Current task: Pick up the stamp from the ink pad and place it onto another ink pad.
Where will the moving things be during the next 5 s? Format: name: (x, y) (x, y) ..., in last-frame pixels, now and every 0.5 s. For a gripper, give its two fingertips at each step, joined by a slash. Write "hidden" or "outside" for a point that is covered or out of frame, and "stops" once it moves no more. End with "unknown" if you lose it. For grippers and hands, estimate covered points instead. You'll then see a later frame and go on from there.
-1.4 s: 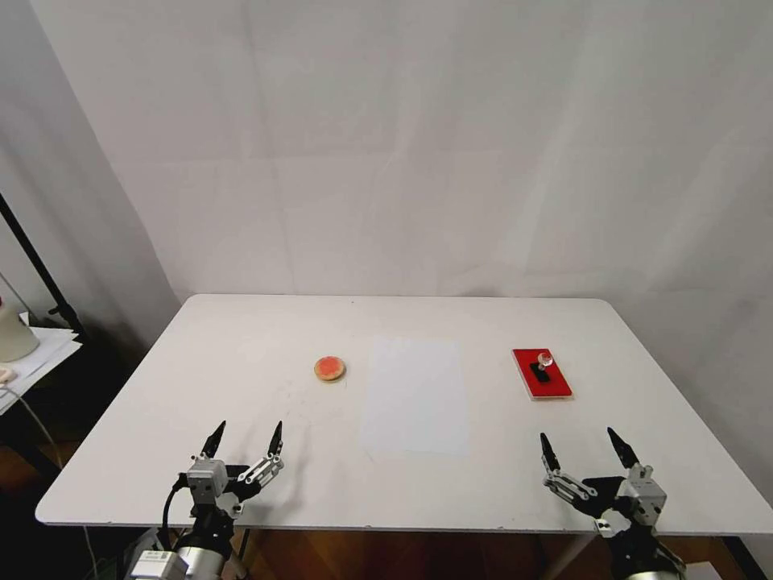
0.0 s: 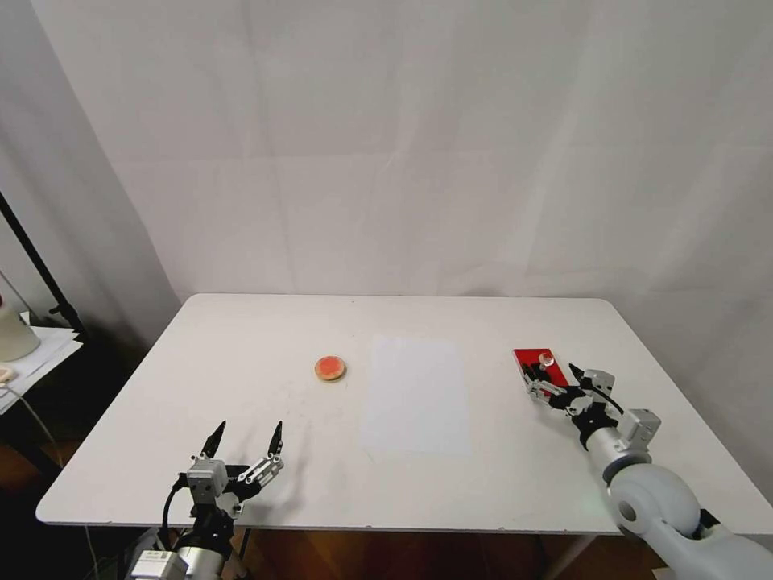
black stamp with clear knob: (542, 367) (542, 367) (545, 356) (547, 344) (445, 344) (410, 364) (376, 348) (341, 339) (323, 351) (323, 358) (324, 362)
right gripper: (522, 364)/(569, 364) (527, 362)/(559, 362) (532, 353)/(554, 352) (538, 343)/(549, 341) (438, 342)/(448, 339) (403, 361)/(414, 358) (370, 346)/(380, 342) (335, 337)/(345, 333) (316, 350)/(327, 345) (315, 356)/(326, 351) (316, 361)/(327, 356)

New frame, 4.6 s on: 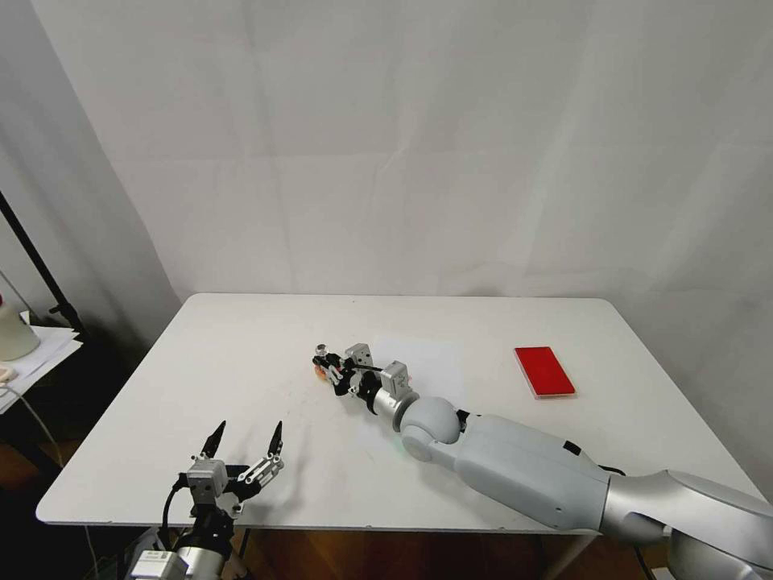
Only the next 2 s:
right gripper: (315, 358)/(326, 353) (316, 361)/(327, 356) (304, 366)/(330, 350) (378, 380)/(422, 355) (513, 377)/(586, 364)

